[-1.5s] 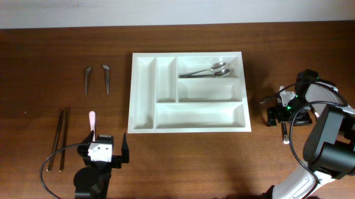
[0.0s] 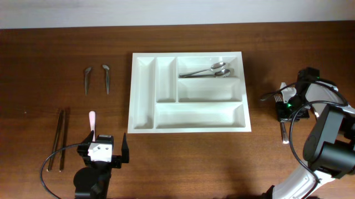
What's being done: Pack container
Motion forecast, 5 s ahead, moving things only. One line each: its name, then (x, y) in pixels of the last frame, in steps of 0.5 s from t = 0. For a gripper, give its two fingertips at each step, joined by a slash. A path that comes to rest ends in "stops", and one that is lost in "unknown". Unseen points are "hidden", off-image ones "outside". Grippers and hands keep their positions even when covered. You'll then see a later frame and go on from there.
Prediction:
metal fork: (282, 118) (261, 100) (240, 82) (223, 75) (215, 84) (210, 90) (209, 92) stops
robot's right gripper: (282, 121)/(282, 121) (289, 91)/(289, 91) (248, 68)/(248, 69) (208, 77)/(208, 78) (206, 87)/(206, 87) (208, 86)/(209, 89) (213, 73)/(217, 83) (273, 58)/(301, 66) (313, 92)/(345, 89) (307, 115)/(333, 113) (300, 119)/(325, 118)

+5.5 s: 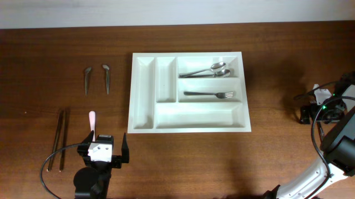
metal fork: (319, 123) (319, 123) (317, 123) (313, 123) (307, 111) (278, 74) (228, 73) (206, 93) (205, 90) stops
robot's right gripper: (302, 123)/(326, 122) (301, 123)/(325, 123) (307, 123)/(318, 123) (312, 122)/(313, 122) (311, 110)/(311, 110) (271, 68)/(271, 68) (221, 72)/(221, 72) (212, 73)/(213, 75) (228, 55)/(238, 72) (286, 44)/(314, 49) (287, 70)/(314, 69)

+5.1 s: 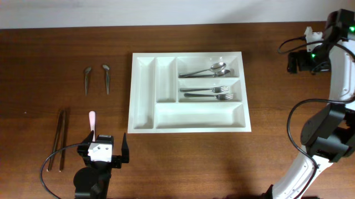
robot's left gripper: (94, 132)/(124, 134) (95, 131)/(125, 134) (62, 122)/(98, 121) (24, 90)/(60, 86) (34, 107)/(65, 105) (42, 117)/(71, 112) (44, 123)/(71, 118) (43, 122)/(70, 120) (49, 128)/(75, 126) (52, 131)/(77, 130) (54, 131)/(79, 129)

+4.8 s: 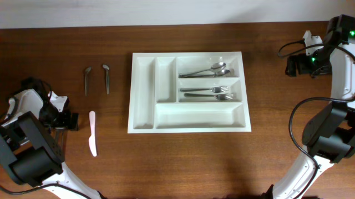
long metal tongs: (59, 139) (59, 139) (59, 139) (62, 138) (84, 118) (110, 90) (180, 98) (203, 107) (201, 113) (199, 118) (199, 120)
robot's left gripper: (53, 131)/(78, 130) (56, 131)/(80, 129) (58, 132)/(70, 131) (64, 132)/(65, 132) (64, 104)/(66, 103) (122, 82)/(124, 84) (191, 95)/(191, 98) (213, 104)/(213, 107) (209, 112)/(209, 114) (208, 111)/(209, 118) (208, 105)/(209, 115)

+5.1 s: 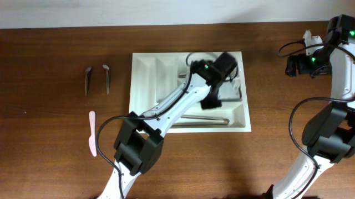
robot's left gripper: (211, 93)/(213, 104) (170, 42)/(189, 64) (90, 34)/(119, 38) (95, 58)/(120, 58) (98, 67)/(122, 66) (95, 78)/(118, 75) (96, 78)/(119, 75) (97, 79)/(120, 77) (108, 79)/(110, 79) (106, 67)/(106, 67) (102, 57)/(115, 57)

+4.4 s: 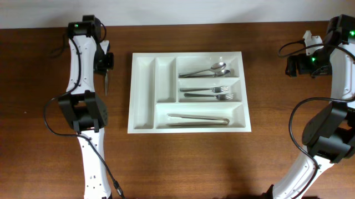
robot's left gripper: (106, 73)/(106, 73) (103, 57)/(115, 57) (97, 60)/(110, 60) (100, 70)/(112, 70) (102, 73)/(114, 73) (102, 74)/(113, 73) (104, 73)/(116, 73) (104, 75)/(116, 74) (105, 76)/(118, 75) (108, 76)/(114, 75) (111, 76)/(111, 76)

